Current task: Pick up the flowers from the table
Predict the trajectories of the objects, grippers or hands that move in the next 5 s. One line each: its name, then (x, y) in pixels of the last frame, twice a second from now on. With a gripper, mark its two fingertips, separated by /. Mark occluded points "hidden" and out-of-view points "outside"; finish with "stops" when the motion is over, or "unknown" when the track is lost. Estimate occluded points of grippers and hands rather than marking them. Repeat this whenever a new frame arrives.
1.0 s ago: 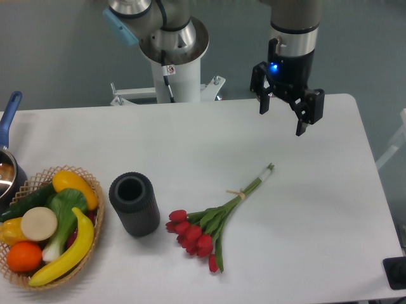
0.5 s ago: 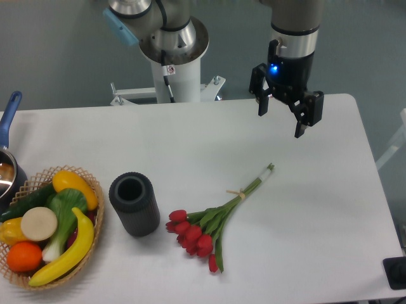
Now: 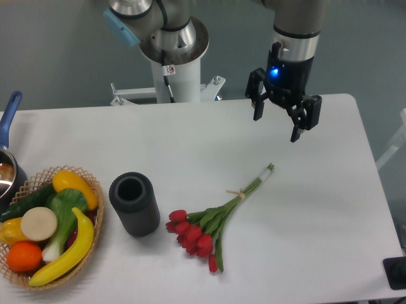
gripper: (293, 140)/(259, 120) (278, 148)/(243, 130) (267, 167)/(232, 149) (253, 184)/(221, 163) (248, 196)/(218, 175) (249, 209)/(221, 188) (242, 220)/(216, 199) (238, 223)/(212, 202) (232, 225)/(207, 203) (227, 225)/(206, 206) (223, 222)/(208, 208)

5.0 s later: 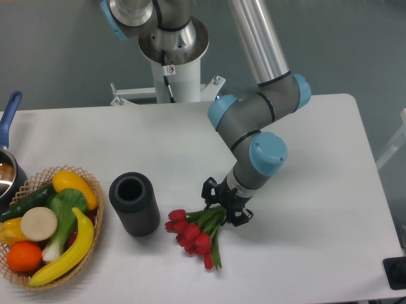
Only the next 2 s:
bouquet of red tulips: (213, 218) (211, 217) (213, 217) (219, 211) (227, 205)
gripper: (223, 222)/(208, 208) (218, 218)/(210, 210) (219, 217)/(212, 211) (233, 210)/(225, 204) (241, 200)/(231, 195)

